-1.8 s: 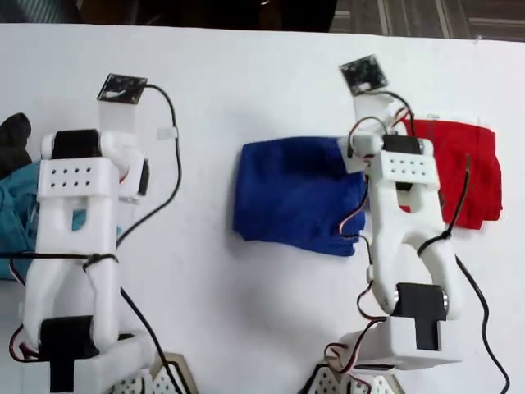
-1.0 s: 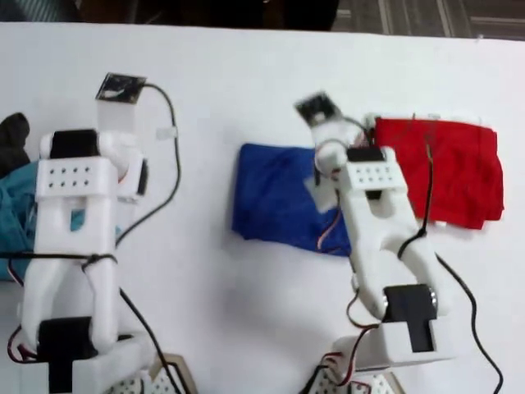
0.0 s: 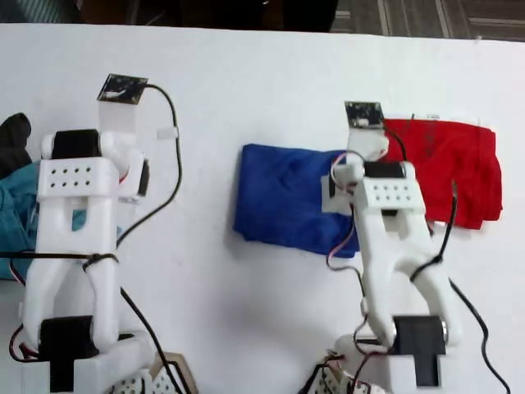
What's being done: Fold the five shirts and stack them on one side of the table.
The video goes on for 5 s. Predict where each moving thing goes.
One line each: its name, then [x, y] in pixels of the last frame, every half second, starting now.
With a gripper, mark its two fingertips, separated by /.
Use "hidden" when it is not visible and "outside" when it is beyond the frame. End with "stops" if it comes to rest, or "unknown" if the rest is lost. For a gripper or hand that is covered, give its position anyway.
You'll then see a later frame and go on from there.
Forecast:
folded blue shirt: [299, 200] [299, 200] [299, 200] [297, 201] [332, 180] [378, 164] [414, 162] [443, 161] [445, 164] stops
left gripper: [113, 185]/[121, 186] [113, 188]/[121, 188] [113, 190]/[121, 190] [101, 196]/[110, 196] [91, 200]/[99, 200] [89, 201]/[97, 201] [89, 201]/[97, 201] [89, 201]/[97, 201] [89, 201]/[97, 201] [89, 201]/[97, 201] [83, 201]/[92, 202]
right gripper: [349, 194]/[372, 191] [345, 192]/[366, 190] [340, 190]/[359, 189] [336, 188]/[348, 188] [362, 145]/[370, 143] [409, 119]/[416, 117] [457, 124]/[463, 122] [495, 130]/[503, 127] [495, 137]/[508, 136] [492, 146]/[511, 147] [488, 146]/[512, 149]

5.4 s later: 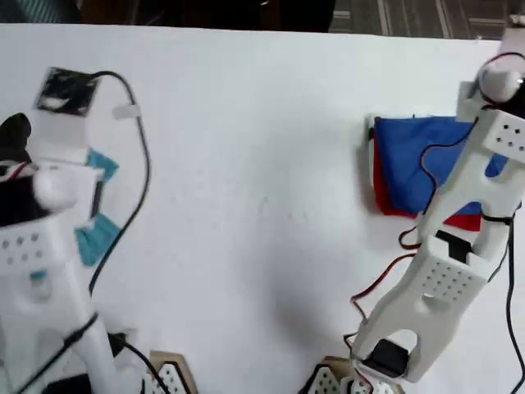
teal printed shirt: [49, 210] [49, 210] [49, 210] [49, 209] [82, 217] [136, 231] [191, 245] [205, 252] [199, 253] stops
left gripper: [59, 202]/[74, 204] outside [0, 235]/[15, 210] [0, 223]/[9, 211] [36, 214]/[42, 211] [97, 212]/[102, 212] [157, 209]/[163, 212] [129, 208]/[148, 217] [123, 211]/[160, 219] [164, 223]/[201, 228] [180, 229]/[207, 233]
right gripper: [479, 117]/[505, 120] [416, 145]/[437, 140] [387, 207]/[404, 199] [376, 232]/[391, 223] [373, 233]/[388, 224] [368, 234]/[383, 225] [363, 234]/[377, 226] [360, 236]/[374, 228] stops

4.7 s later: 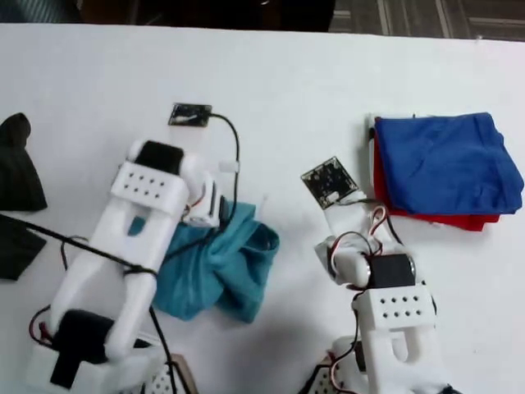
teal printed shirt: [199, 253] [199, 253] [195, 255] [194, 255] [195, 255] [197, 256] [198, 257] [199, 258] [197, 259] [184, 251] [175, 252]
left gripper: [180, 227]/[217, 231] [180, 230]/[200, 234] [141, 232]/[153, 235] [126, 216]/[159, 218] [133, 227]/[167, 231] [148, 216]/[184, 219] [156, 230]/[190, 235] [162, 250]/[194, 258] [151, 256]/[166, 260] [86, 235]/[95, 235] [65, 237]/[73, 236]
right gripper: [360, 239]/[374, 231] [360, 239]/[374, 231] [360, 239]/[374, 231] [345, 238]/[358, 230] [345, 238]/[358, 230] [345, 238]/[358, 230] [345, 238]/[358, 230] [345, 238]/[358, 230] [345, 237]/[358, 229] [319, 216]/[337, 207] [256, 223]/[275, 210]

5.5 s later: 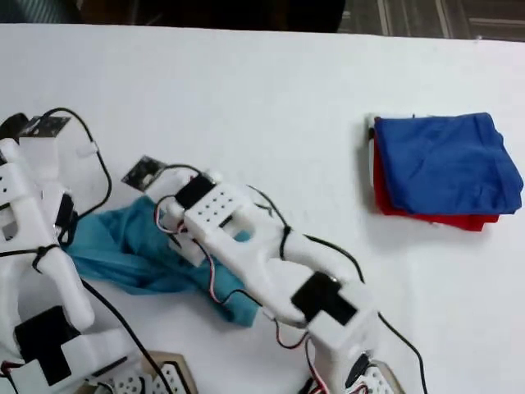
teal printed shirt: [168, 254] [178, 235] [201, 185] [201, 189] [201, 192] [201, 194] [201, 194] [201, 193] [201, 193] [203, 195] [209, 201]
left gripper: [57, 245]/[65, 244] [54, 224]/[62, 224] [47, 170]/[54, 173] [56, 188]/[63, 191] [64, 206]/[72, 209] [73, 224]/[81, 227] [80, 241]/[88, 244] [86, 259]/[96, 262] [92, 274]/[102, 276] stops
right gripper: [185, 238]/[203, 221] [227, 203]/[234, 199] [300, 133]/[308, 130] [287, 139]/[295, 135] [274, 144]/[282, 140] [264, 149]/[272, 144] [263, 153]/[274, 147] [263, 158]/[277, 150] [264, 165]/[281, 156] [270, 195]/[288, 185] [268, 258]/[277, 251]

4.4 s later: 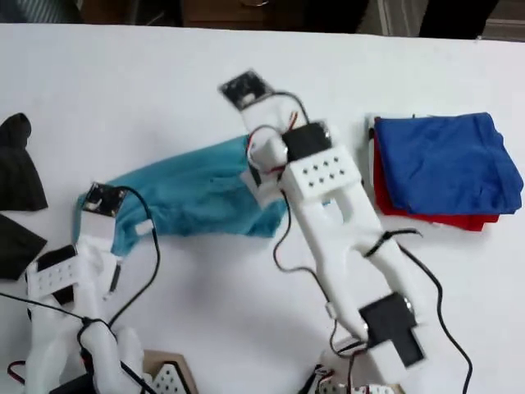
teal printed shirt: [201, 193] [209, 201] [211, 203] [211, 203] [211, 204] [211, 204] [211, 204] [211, 204] [210, 200] [207, 184] [203, 168]
left gripper: [93, 275]/[103, 277] [93, 275]/[103, 277] [93, 275]/[103, 277] [93, 275]/[103, 277] [93, 275]/[103, 277] [93, 275]/[103, 277] [93, 275]/[103, 277] [93, 275]/[103, 277] [89, 266]/[98, 269] [69, 221]/[78, 224] [50, 176]/[57, 179]
right gripper: [271, 180]/[291, 168] [267, 257]/[275, 250] [276, 261]/[285, 254] [274, 266]/[286, 257] [272, 271]/[287, 260] [267, 276]/[283, 263] [260, 277]/[274, 265] [268, 269]/[275, 264] [283, 244]/[291, 239] [294, 180]/[302, 175] [304, 116]/[313, 111]

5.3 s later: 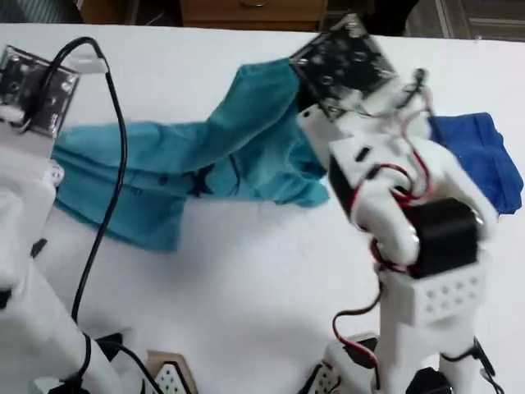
teal printed shirt: [201, 158] [211, 156] [227, 184] [252, 222] [270, 242] [268, 241] [267, 240] [238, 201] [235, 191] [238, 190] [240, 196]
left gripper: [38, 149]/[45, 153] [8, 132]/[15, 134] [0, 155]/[8, 157] [8, 181]/[17, 184] [19, 191]/[29, 194] [26, 187]/[35, 189] [33, 183]/[41, 185] [64, 137]/[71, 139] [94, 103]/[102, 106] [109, 104]/[117, 106] [121, 123]/[129, 127]
right gripper: [310, 77]/[320, 72] [368, 46]/[386, 37] [408, 76]/[426, 61] [465, 158]/[482, 142] [496, 205]/[514, 190] [470, 169]/[489, 153] [444, 132]/[464, 117] [372, 67]/[388, 56] [335, 55]/[346, 49] [319, 63]/[328, 58] [313, 88]/[322, 84]

